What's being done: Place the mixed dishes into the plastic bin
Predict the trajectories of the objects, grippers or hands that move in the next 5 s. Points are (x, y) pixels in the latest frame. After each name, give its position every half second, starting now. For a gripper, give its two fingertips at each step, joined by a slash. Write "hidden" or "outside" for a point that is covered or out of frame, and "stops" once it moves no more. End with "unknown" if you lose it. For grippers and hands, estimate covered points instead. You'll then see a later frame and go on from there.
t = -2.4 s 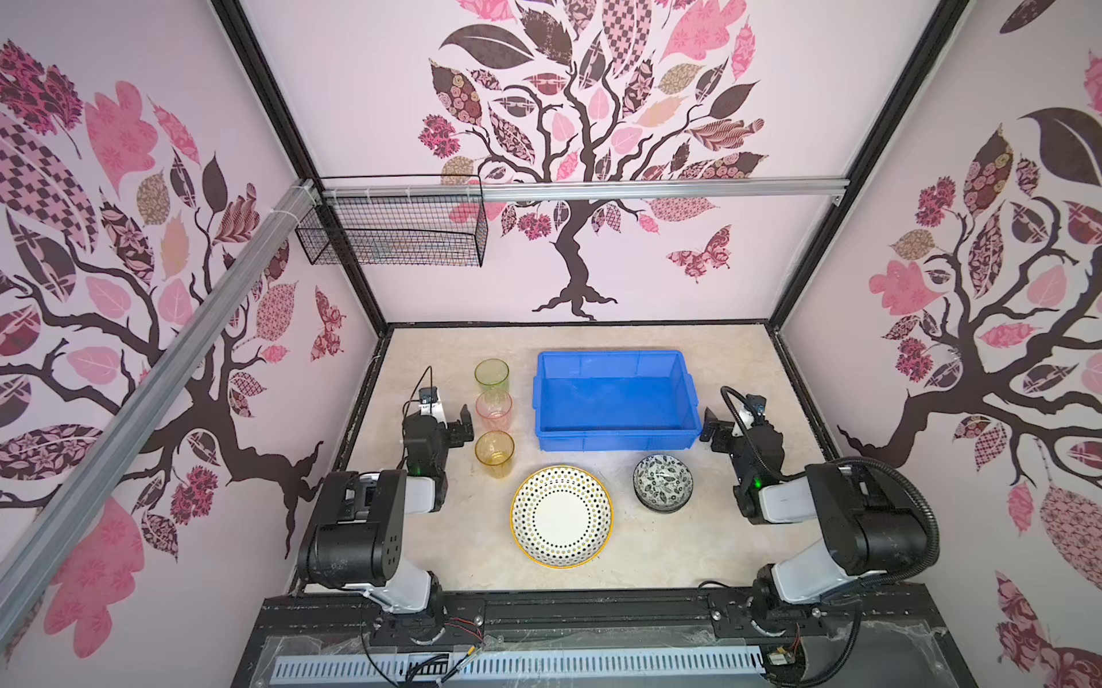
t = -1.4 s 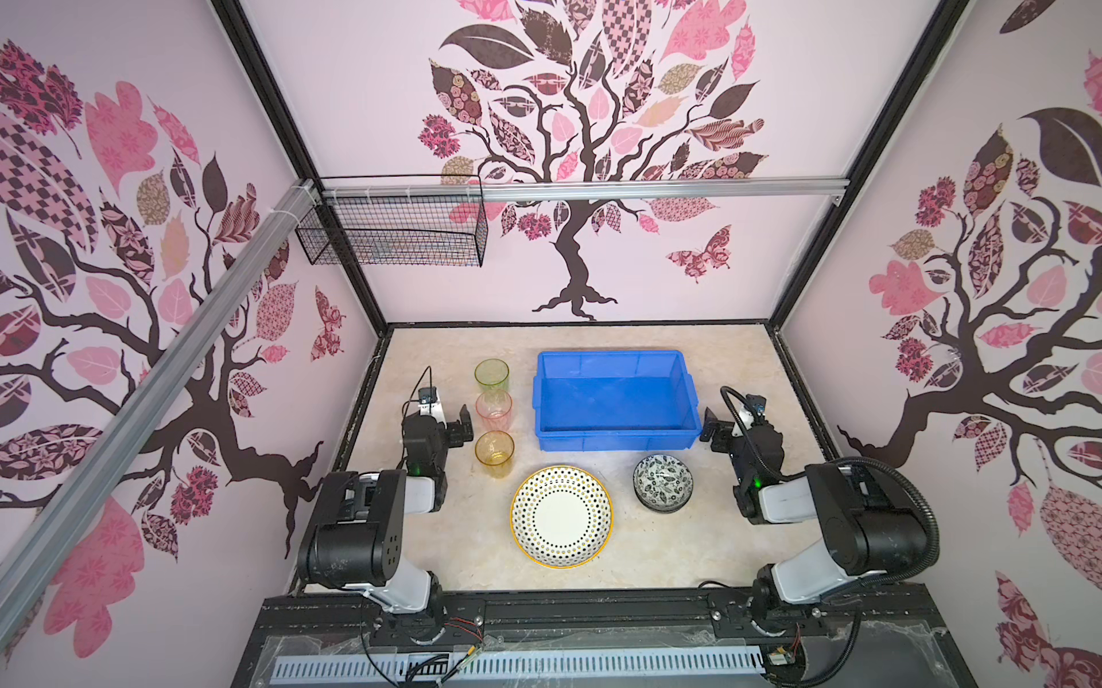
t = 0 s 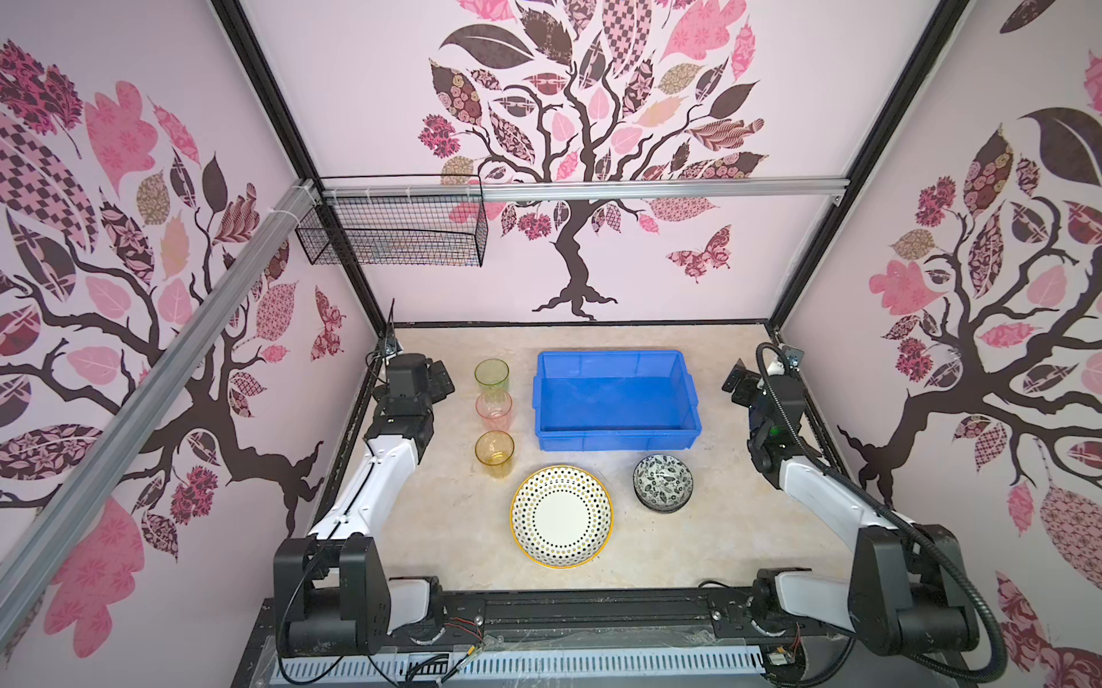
robot's left gripper: (394, 385)/(435, 367) (421, 397)/(463, 386) (439, 430)/(483, 423) (460, 470)/(499, 467) (466, 495)/(502, 492) (474, 503)/(507, 497) (485, 518)/(514, 510) (493, 518)/(521, 510) (497, 524)/(523, 517) stops
robot's right gripper: (737, 362)/(782, 376) (715, 356)/(758, 370) (639, 401)/(677, 399) (600, 463)/(633, 452) (595, 485)/(622, 476) (595, 497)/(615, 490) (597, 497)/(612, 493) (601, 497)/(609, 494) stops

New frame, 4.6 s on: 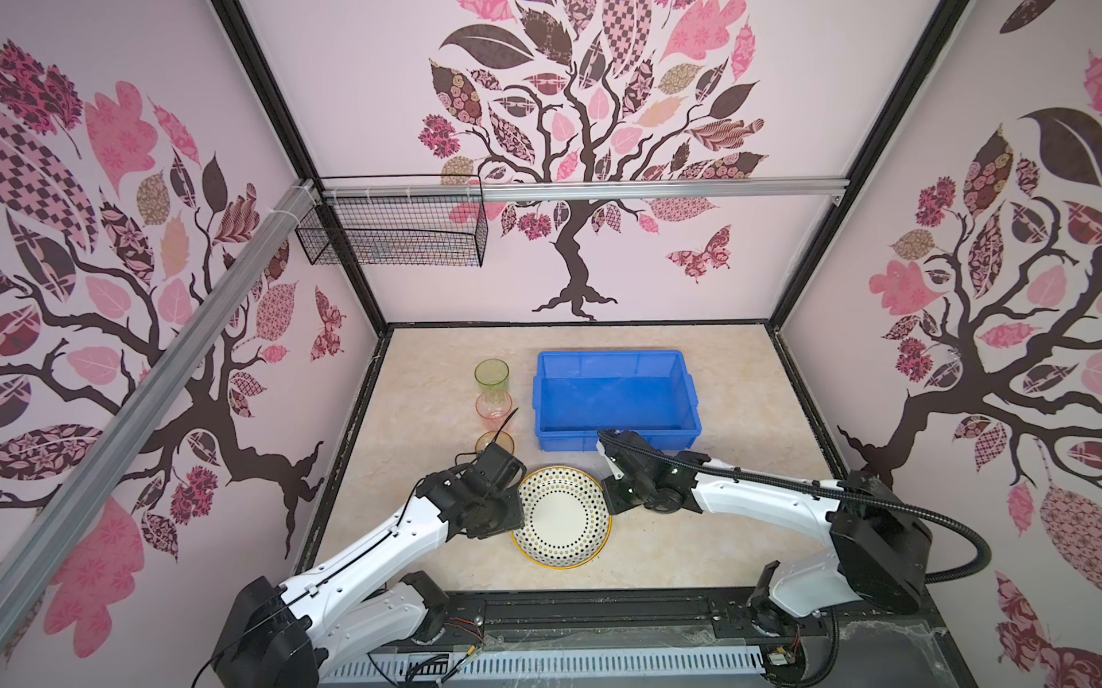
robot's right gripper: (604, 496)/(605, 496) (602, 497)/(603, 497) (600, 497)/(602, 496) (600, 497)/(601, 496) (599, 498)/(601, 497) (599, 500)/(601, 500) (598, 501)/(600, 501) (599, 502)/(601, 502) (594, 504)/(601, 501) (589, 490)/(599, 485) (598, 466)/(611, 460)

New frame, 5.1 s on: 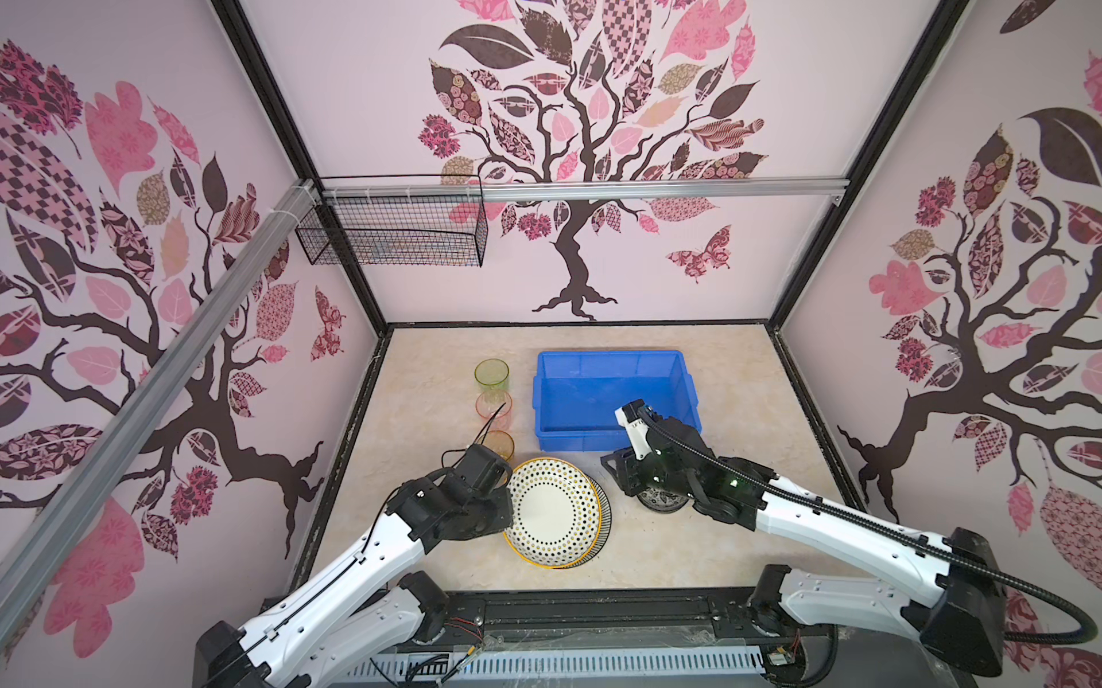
yellow-rimmed dotted plate: (551, 511) (560, 484) (571, 455) (589, 420) (594, 399) (596, 386) (597, 389) (595, 393) stops
robot's left gripper: (505, 517)/(506, 516) (509, 495)/(510, 494) (525, 461)/(526, 461) (547, 425)/(548, 425) (552, 400)/(553, 400) (557, 386)/(558, 386) (559, 389)/(560, 389) (559, 395)/(560, 395) stops
robot's right gripper: (600, 462)/(613, 456) (624, 441)/(640, 435) (638, 430)/(657, 426) (659, 418)/(681, 418) (680, 401)/(702, 406) (671, 399)/(693, 404) (667, 397)/(689, 403) (664, 397)/(685, 403) (658, 400)/(680, 406) (652, 404)/(673, 409) (648, 406)/(668, 411)

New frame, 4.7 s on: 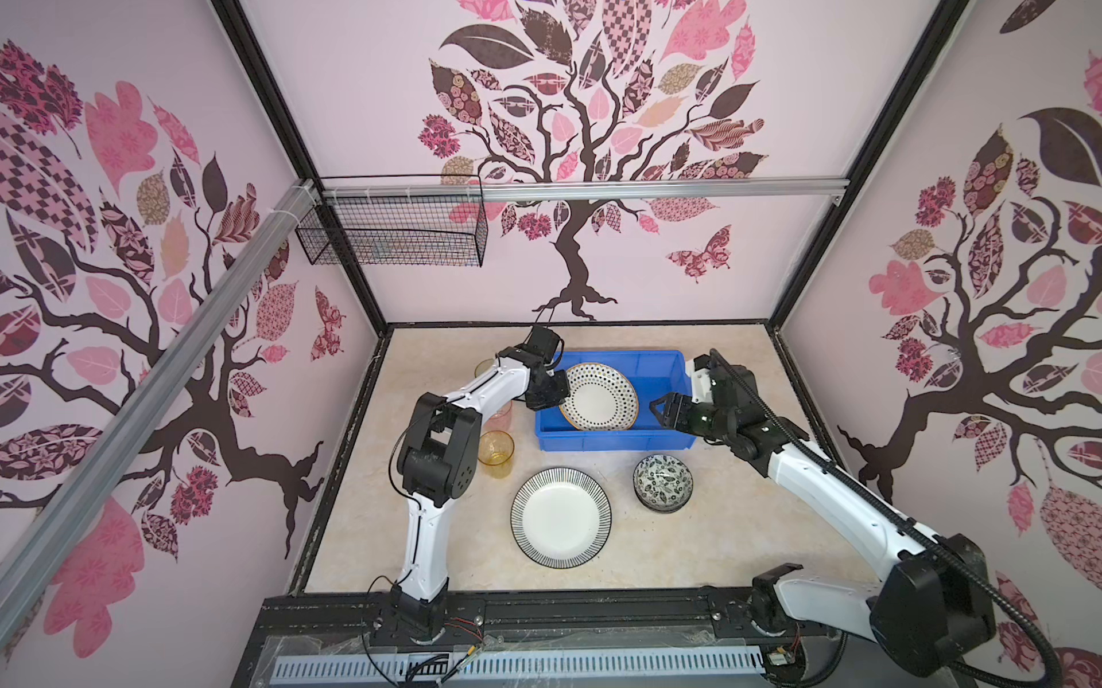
robot's left gripper: (561, 401)/(562, 400) (558, 401)/(561, 401) (557, 402)/(560, 401) (556, 402)/(561, 401) (556, 402)/(562, 401) (558, 401)/(565, 400) (558, 393)/(566, 392) (551, 389)/(559, 388) (538, 407)/(547, 406) (523, 440)/(532, 439) (515, 468)/(525, 467)
robot's right gripper: (650, 405)/(670, 410) (647, 406)/(666, 412) (645, 407)/(665, 412) (644, 408)/(664, 413) (644, 410)/(663, 415) (641, 412)/(659, 417) (633, 418)/(651, 422) (621, 430)/(639, 431) (612, 439)/(629, 439) (601, 455)/(616, 454) (595, 468)/(609, 465)

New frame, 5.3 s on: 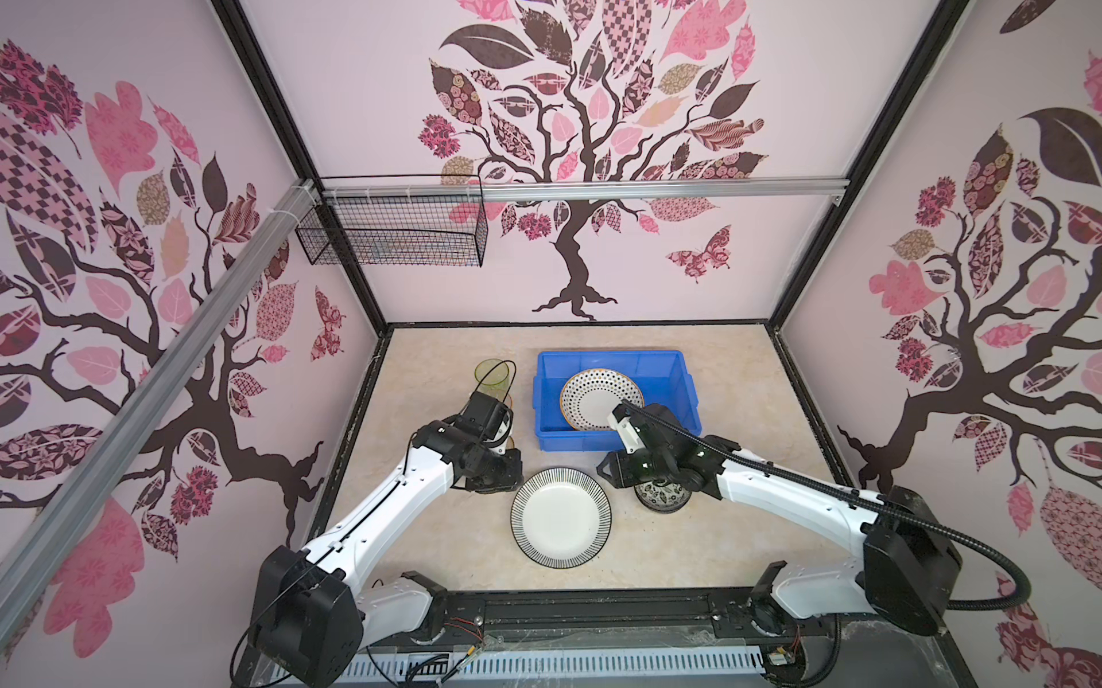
robot's left gripper: (514, 484)/(523, 483) (514, 491)/(523, 490) (515, 504)/(525, 503) (513, 508)/(523, 507) (509, 512)/(519, 510) (507, 515)/(517, 512) (508, 520)/(519, 517) (509, 525)/(521, 522) stops
robot's right gripper: (596, 472)/(610, 469) (597, 490)/(609, 486) (598, 494)/(607, 490) (599, 495)/(605, 493) (600, 497)/(605, 495) (600, 496)/(603, 494) (599, 495)/(602, 494) (595, 495)/(598, 494) stops

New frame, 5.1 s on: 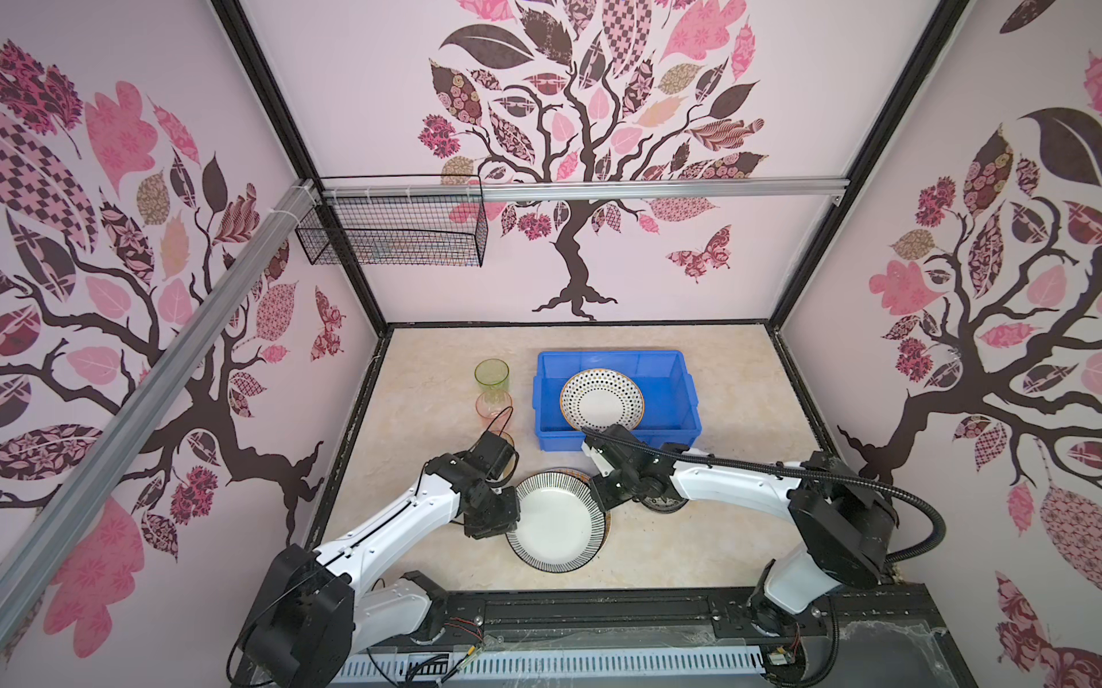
white plate with black striped rim: (554, 521) (554, 519) (554, 517) (552, 516) (544, 514) (548, 499) (557, 474) (567, 445) (575, 422) (579, 407) (582, 397)
robot's left gripper: (511, 530)/(515, 529) (512, 528)/(515, 527) (513, 524)/(515, 524) (509, 518)/(511, 518) (500, 515)/(502, 515) (502, 502)/(504, 502) (513, 473)/(515, 473) (525, 443)/(526, 443) (535, 421)/(537, 420) (538, 404)/(540, 403) (542, 395)/(544, 395)
robot's right gripper: (590, 498)/(594, 497) (591, 501)/(596, 498) (586, 499)/(591, 497) (578, 485)/(587, 480) (590, 463)/(605, 456) (611, 446)/(635, 439) (636, 435)/(666, 433) (647, 435)/(677, 436) (657, 429)/(690, 430) (668, 424)/(702, 427) (676, 419)/(710, 424)

